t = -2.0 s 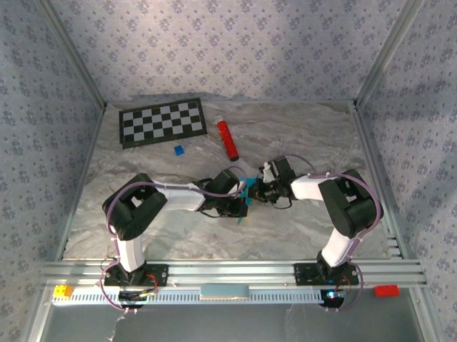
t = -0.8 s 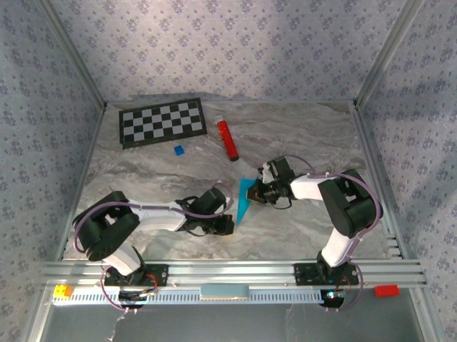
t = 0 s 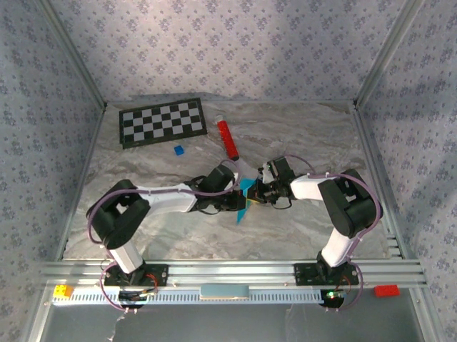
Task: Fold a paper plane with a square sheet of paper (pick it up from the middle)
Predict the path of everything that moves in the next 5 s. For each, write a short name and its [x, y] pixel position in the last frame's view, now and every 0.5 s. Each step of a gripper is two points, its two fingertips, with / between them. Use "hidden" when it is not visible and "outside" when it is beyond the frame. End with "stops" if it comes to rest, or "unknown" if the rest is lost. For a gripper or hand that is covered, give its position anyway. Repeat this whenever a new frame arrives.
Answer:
robot's right gripper: [248, 197]/[249, 197] [248, 197]/[249, 197] [249, 197]/[250, 197] [253, 188]/[255, 188] [256, 187]/[257, 187] [246, 194]/[247, 194] [247, 193]/[248, 194] [254, 185]/[256, 186] [259, 180]/[261, 181] [268, 170]/[270, 171] [253, 187]/[254, 187]

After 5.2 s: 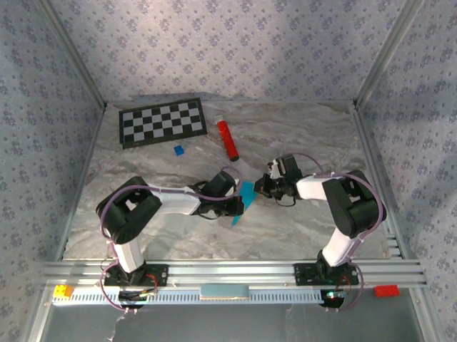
robot's left gripper: [244, 210]/[244, 210] [253, 197]/[253, 197] [250, 203]/[251, 203] [242, 211]/[243, 211] [231, 221]/[232, 221] [221, 223]/[224, 223] [242, 205]/[243, 205] [243, 208]/[243, 208] [246, 208]/[246, 208] [250, 209]/[250, 209] [252, 209]/[252, 209]
robot's right gripper: [255, 189]/[256, 189] [256, 188]/[256, 188] [256, 188]/[256, 188] [255, 189]/[255, 190] [253, 191]/[254, 191] [254, 190]/[254, 190] [254, 189]/[255, 189] [254, 185]/[255, 185] [251, 192]/[252, 193] [268, 180]/[269, 181] [268, 178]/[272, 180]

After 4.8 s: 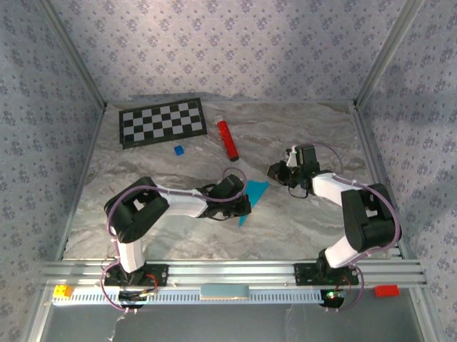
blue folded paper: [252, 197] [250, 197] [250, 198] [250, 198] [251, 198] [252, 199] [253, 200] [253, 201] [240, 197] [226, 193] [222, 194]
robot's left gripper: [252, 209]/[252, 209] [245, 206]/[248, 206] [236, 197]/[240, 197] [240, 202]/[243, 202] [242, 204]/[246, 204] [244, 204]/[249, 203] [246, 205]/[251, 205] [249, 207]/[253, 206] [253, 207]/[253, 206] [231, 195]/[231, 195] [219, 200]/[220, 200]
robot's right gripper: [269, 172]/[271, 174] [269, 191]/[273, 193] [266, 195]/[270, 197] [262, 199]/[266, 201] [260, 200]/[263, 202] [260, 200]/[263, 202] [260, 200]/[263, 202] [260, 200]/[263, 202] [260, 200]/[263, 202] [259, 192]/[262, 194] [259, 193]/[262, 194]

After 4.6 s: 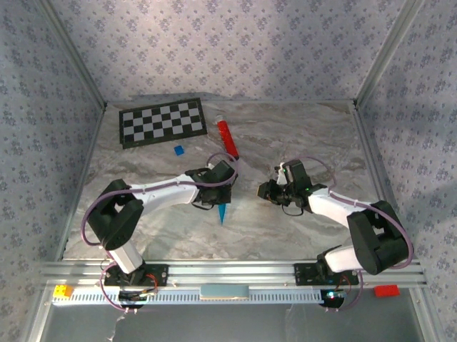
robot's left gripper: [225, 196]/[225, 196] [219, 200]/[220, 200] [219, 203]/[222, 203] [219, 204]/[222, 204] [219, 204]/[224, 204] [222, 202]/[229, 202] [223, 200]/[232, 200] [222, 200]/[231, 200] [220, 198]/[232, 197] [210, 187]/[225, 186] [154, 179]/[178, 173]
robot's right gripper: [259, 192]/[262, 194] [258, 193]/[262, 194] [255, 194]/[259, 196] [253, 195]/[257, 197] [251, 194]/[255, 196] [252, 193]/[257, 195] [260, 190]/[264, 192] [262, 190]/[267, 192] [263, 190]/[268, 192] [274, 180]/[284, 182] [304, 164]/[325, 166]

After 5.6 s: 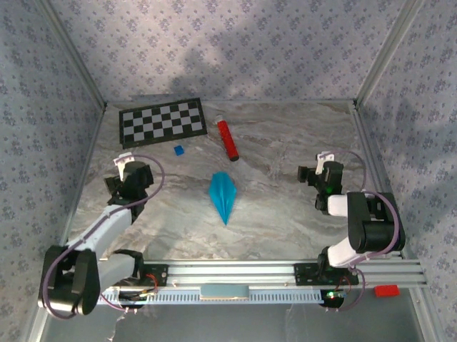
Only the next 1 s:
robot's left gripper: [114, 175]/[140, 166] [126, 166]/[151, 163] [129, 163]/[153, 160]

